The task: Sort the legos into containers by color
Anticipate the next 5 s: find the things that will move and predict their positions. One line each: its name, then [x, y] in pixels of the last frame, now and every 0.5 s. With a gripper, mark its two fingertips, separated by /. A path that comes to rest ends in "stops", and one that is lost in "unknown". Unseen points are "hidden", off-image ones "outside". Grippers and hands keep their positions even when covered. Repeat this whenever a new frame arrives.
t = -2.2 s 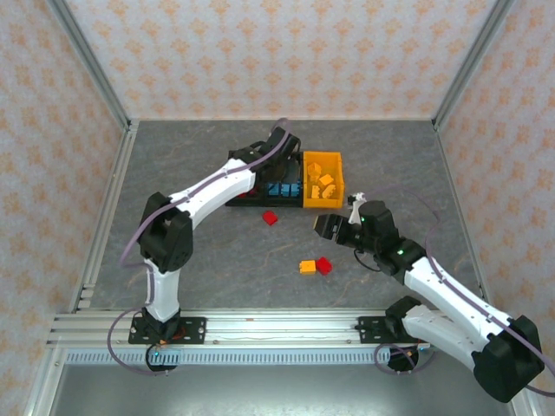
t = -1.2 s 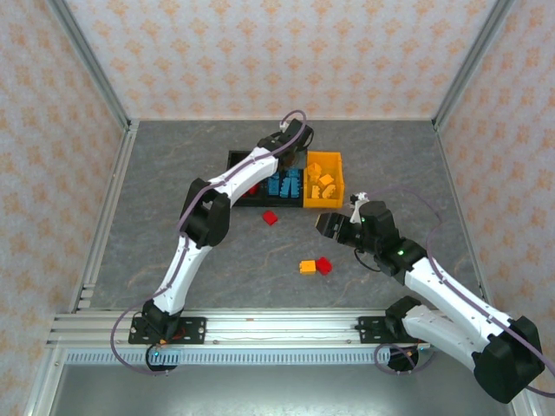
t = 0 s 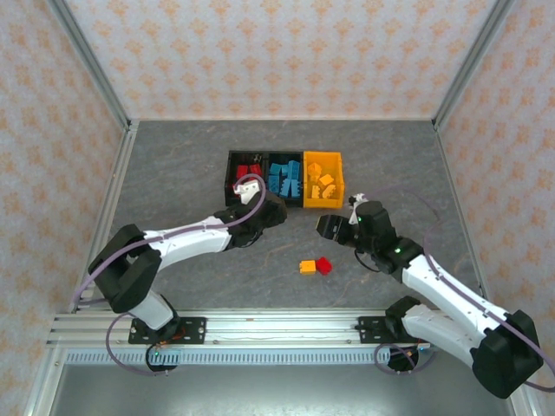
robot's left gripper: [253, 213]/[277, 206] [261, 218]/[282, 210] [261, 221]/[280, 214] [262, 221]/[270, 218] [252, 219]/[261, 216] [234, 185]/[244, 183] [234, 168]/[244, 167] [235, 167]/[249, 165] [231, 169]/[248, 166] [242, 207]/[261, 206] [241, 221]/[259, 220]
robot's right gripper: [320, 222]/[336, 226] [321, 222]/[337, 226] [321, 222]/[337, 226] [321, 222]/[338, 226] [316, 227]/[332, 230] [305, 225]/[320, 227] [304, 221]/[319, 224] [306, 220]/[320, 223] [312, 216]/[329, 220] [317, 242]/[338, 251] [321, 259]/[341, 273]

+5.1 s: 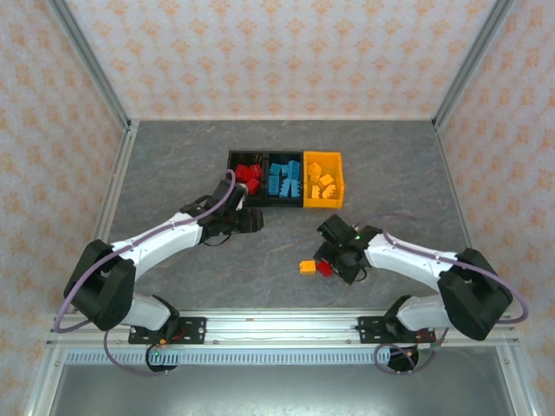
red lego brick: [324, 267] [329, 265] [315, 227] [272, 184] [247, 167] [238, 177] [238, 178] stops
yellow lego brick: [307, 267] [307, 267] [307, 267] [307, 267] [307, 267] [307, 267] [307, 267] [307, 267] [307, 267] [307, 263] [306, 256]
robot's left gripper: [241, 222]/[259, 220] [240, 224]/[257, 223] [234, 221]/[252, 218] [210, 229]/[227, 222] [208, 232]/[225, 223] [208, 232]/[225, 224] [214, 233]/[230, 225] [228, 242]/[246, 237] [234, 258]/[252, 254] [236, 259]/[253, 255] [239, 246]/[256, 241]
robot's right gripper: [322, 260]/[341, 275] [329, 265]/[340, 273] [315, 220]/[324, 227] [272, 177]/[282, 182] [243, 157]/[254, 162] [236, 161]/[250, 167] [243, 161]/[260, 166] [282, 217]/[303, 219] [296, 258]/[318, 258] [301, 266]/[314, 266] [299, 226]/[311, 228]

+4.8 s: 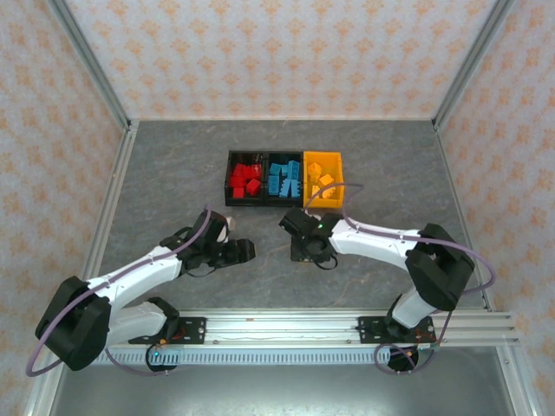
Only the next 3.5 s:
yellow lego brick: [306, 256] hidden hidden [325, 166] stops
robot's left gripper: [236, 258]/[254, 253] [244, 225]/[261, 220] [250, 212]/[266, 206] [249, 213]/[265, 206] [240, 210]/[263, 201] [207, 169]/[237, 161] [154, 197]/[186, 188] [150, 205]/[180, 195]
robot's right gripper: [299, 254]/[311, 255] [310, 186]/[321, 189] [321, 161]/[331, 165] [318, 154]/[331, 160] [320, 143]/[339, 153] [335, 156]/[364, 167] [387, 175]/[415, 193] [393, 192]/[421, 208]

